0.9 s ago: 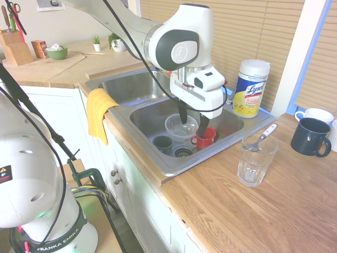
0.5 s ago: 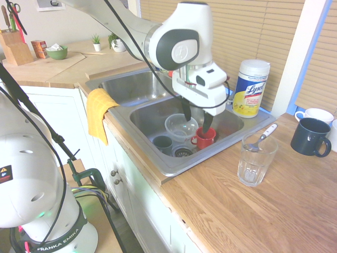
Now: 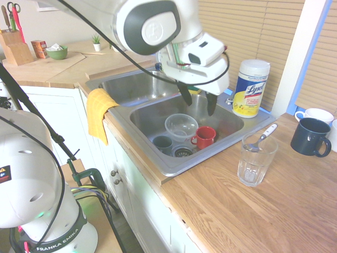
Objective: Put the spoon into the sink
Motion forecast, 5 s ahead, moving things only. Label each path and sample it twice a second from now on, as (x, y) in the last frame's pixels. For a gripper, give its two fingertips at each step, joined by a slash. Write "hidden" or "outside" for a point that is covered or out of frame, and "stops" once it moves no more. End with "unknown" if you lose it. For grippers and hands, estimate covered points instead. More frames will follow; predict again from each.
white-handled metal spoon: (260, 139) (260, 139) (260, 139) (260, 139) (260, 139) (260, 139) (259, 138) (256, 130) (253, 119) (249, 108) (214, 106)
gripper: (211, 113)/(191, 103) (238, 104)/(212, 92) (260, 113)/(231, 98) (274, 129)/(245, 112) (278, 142)/(249, 125) (275, 140)/(251, 126) (266, 138)/(256, 133) (267, 137)/(267, 137) (269, 133)/(269, 133) (251, 108)/(251, 108) (216, 98)/(216, 98)

